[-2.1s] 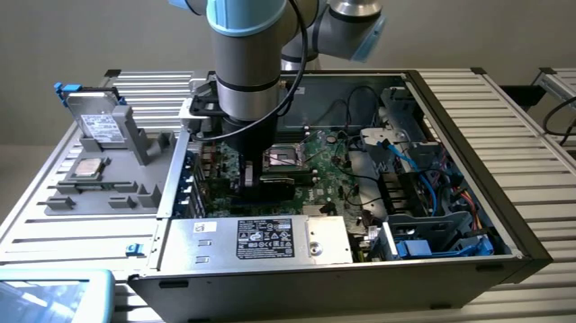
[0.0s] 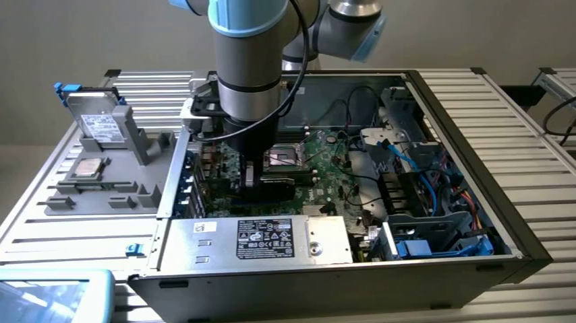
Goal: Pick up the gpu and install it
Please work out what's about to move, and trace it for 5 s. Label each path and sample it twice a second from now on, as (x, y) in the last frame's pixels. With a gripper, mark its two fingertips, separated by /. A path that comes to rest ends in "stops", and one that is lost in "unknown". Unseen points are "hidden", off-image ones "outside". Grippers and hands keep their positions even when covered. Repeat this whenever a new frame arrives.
gripper: (253, 187)/(253, 196) (253, 187)/(253, 196) (253, 187)/(253, 196) (253, 187)/(253, 196) (254, 184)/(253, 196) (254, 180)/(253, 192) (253, 171)/(252, 184) (251, 164)/(250, 177) stops

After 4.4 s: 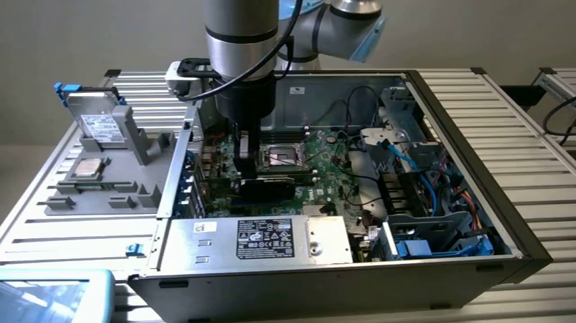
gripper: (251, 164)/(250, 177) (251, 164)/(250, 177) (250, 168)/(250, 173) (249, 171)/(249, 172) (246, 173)/(246, 174) (245, 174)/(245, 175) stops

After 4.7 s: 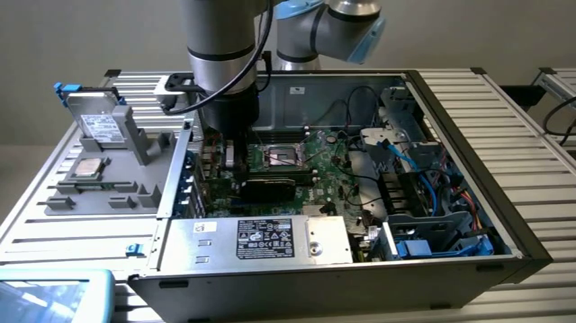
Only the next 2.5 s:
gripper: (242, 176)/(242, 177) (245, 173)/(245, 174) (259, 173)/(258, 174) stops

